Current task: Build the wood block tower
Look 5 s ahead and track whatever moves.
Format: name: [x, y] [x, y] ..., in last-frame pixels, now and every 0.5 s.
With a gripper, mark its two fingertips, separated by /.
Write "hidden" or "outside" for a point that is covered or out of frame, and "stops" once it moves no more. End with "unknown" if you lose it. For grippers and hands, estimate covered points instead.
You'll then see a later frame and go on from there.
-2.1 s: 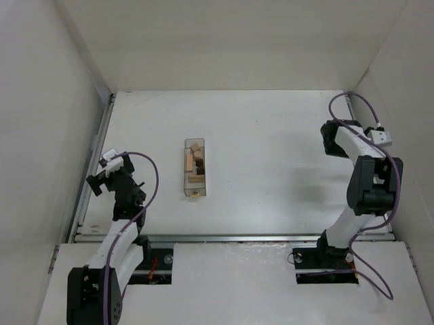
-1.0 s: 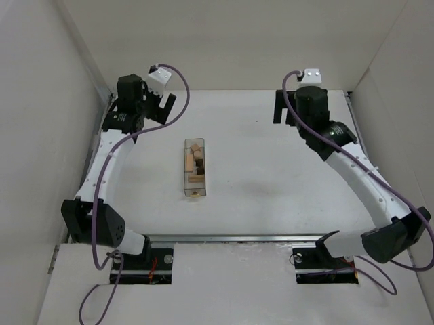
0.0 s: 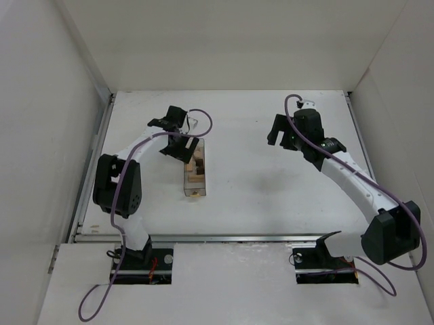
clear plastic box: [195, 167] [182, 165] [170, 145] [174, 142] [176, 150] [175, 151] [175, 151] [174, 150] [173, 145] [180, 137] [178, 137]
long light wood block: [189, 163] [183, 158] [167, 144] hidden hidden [172, 147] [172, 147] [172, 147] hidden [213, 163] [216, 165]
long light wood block: [196, 179] [178, 174] [163, 158] hidden hidden [165, 161] [165, 161] [165, 161] [168, 160] [189, 172] [190, 173]
dark brown arch block: [200, 167] [188, 163] [171, 148] hidden hidden [174, 154] [173, 154] [172, 154] [172, 151] [191, 160] [191, 159]
small pale wood cube: [195, 148] [197, 150] hidden hidden hidden [184, 137] [184, 137] hidden hidden hidden [207, 137]
small tan wood cube: [198, 155] [199, 156] hidden hidden hidden [181, 145] hidden hidden hidden hidden [219, 139]
robot's left gripper: [168, 154]/[186, 162] [182, 163]/[183, 164] [157, 131]/[158, 132] [169, 135]/[174, 142] [174, 131]/[191, 147] [151, 105]/[179, 111] [159, 139]/[180, 148] [167, 145]/[180, 151] [166, 136]/[177, 143] [174, 138]/[182, 147] [163, 132]/[176, 136]
robot's right gripper: [269, 136]/[291, 140] [270, 133]/[293, 138] [270, 134]/[293, 139] [274, 135]/[297, 141] [275, 139]/[298, 144] [272, 142]/[295, 145] [266, 144]/[289, 146] [266, 145]/[289, 146] [267, 144]/[290, 145] [268, 144]/[291, 145] [261, 148]/[284, 149]

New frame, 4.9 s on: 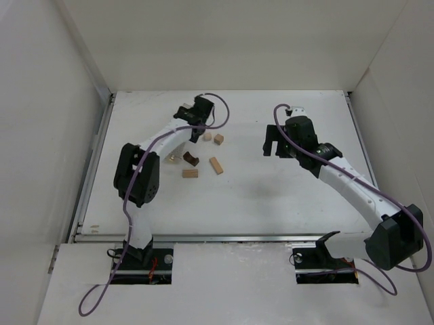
clear plastic box: [180, 135] [167, 147] [163, 150] [161, 151] stops
long light wood block: [216, 165] [216, 165] [216, 165] [216, 165] [219, 166] [232, 169] [251, 168] [250, 144] [254, 161] [238, 162] [232, 160]
robot's left gripper: [172, 131]/[184, 136] [155, 147]/[166, 146] [154, 155]/[160, 154] [143, 151]/[153, 149] [143, 134]/[154, 135] [158, 128]/[169, 132] [184, 151]/[189, 156] [193, 142]/[197, 146] [201, 135]/[207, 157] [226, 148]/[224, 168] [233, 154]/[231, 164]
robot's right gripper: [264, 147]/[287, 147] [246, 151]/[267, 150] [228, 151]/[248, 149] [211, 164]/[229, 156] [215, 166]/[225, 161] [227, 168]/[232, 165] [253, 166]/[259, 165] [247, 141]/[252, 140] [252, 162]/[256, 157] [236, 165]/[238, 159] [229, 166]/[231, 160]

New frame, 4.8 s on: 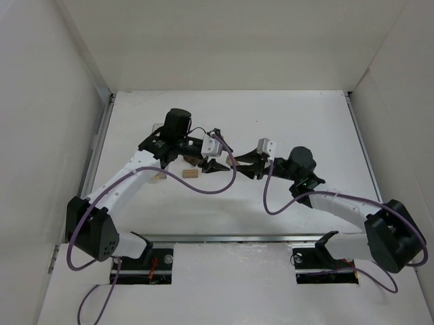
robot's left gripper: [233, 152]/[231, 168] [233, 156]/[232, 162] [230, 148]/[231, 154] [227, 158]/[228, 163] [229, 161]/[230, 166] [230, 163]/[230, 168] [229, 162]/[229, 173] [216, 146]/[217, 169] [203, 140]/[205, 165] [188, 156]/[193, 177] [175, 125]/[188, 149]
robot's right gripper: [230, 166]/[232, 159] [230, 165]/[231, 158] [232, 169]/[243, 146] [258, 170]/[277, 151] [263, 172]/[282, 155] [263, 172]/[283, 156] [264, 173]/[284, 156] [264, 173]/[284, 156] [266, 161]/[288, 149] [265, 160]/[287, 150] [263, 162]/[284, 152]

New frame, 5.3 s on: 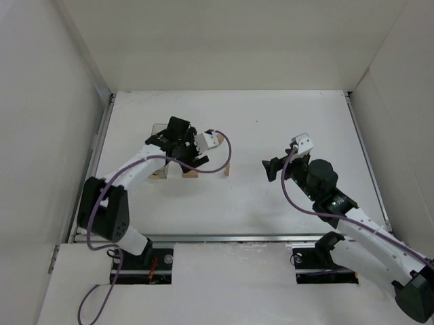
long light wood block: [190, 173] [190, 173] [190, 173] [190, 172] hidden hidden [230, 160] stops
robot's left gripper: [187, 147]/[194, 165] [188, 158]/[194, 175] [189, 165]/[192, 179] [190, 170]/[191, 175] [202, 143]/[203, 149] [228, 156]/[227, 162] [230, 158]/[230, 164] [229, 159]/[228, 165] stops
robot's right gripper: [262, 160]/[284, 150] [263, 160]/[285, 149] [264, 160]/[286, 149] [264, 159]/[286, 149] [268, 157]/[290, 147] [289, 153]/[315, 146] [289, 158]/[315, 150] stops

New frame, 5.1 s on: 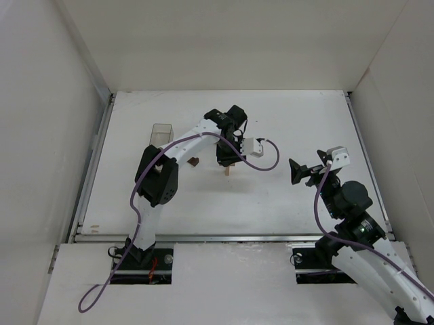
small tan wood cube: hidden hidden [219, 139] [219, 139] [219, 139] hidden hidden hidden [231, 152] [230, 152] [227, 153]
robot's left gripper: [228, 160]/[227, 166] [228, 159]/[227, 168] [228, 152]/[228, 173] [221, 129]/[225, 153] [154, 113]/[178, 123] [138, 117]/[164, 123] [136, 115]/[162, 119] [138, 116]/[164, 120] [140, 117]/[166, 120] stops
robot's right gripper: [290, 158]/[316, 150] [290, 158]/[316, 150] [290, 158]/[316, 150] [273, 136]/[299, 125] [220, 111]/[239, 101] [213, 142]/[227, 133] [216, 144]/[221, 140] [222, 128]/[227, 123] [236, 141]/[236, 132] [232, 158]/[229, 150] [229, 159]/[228, 151]

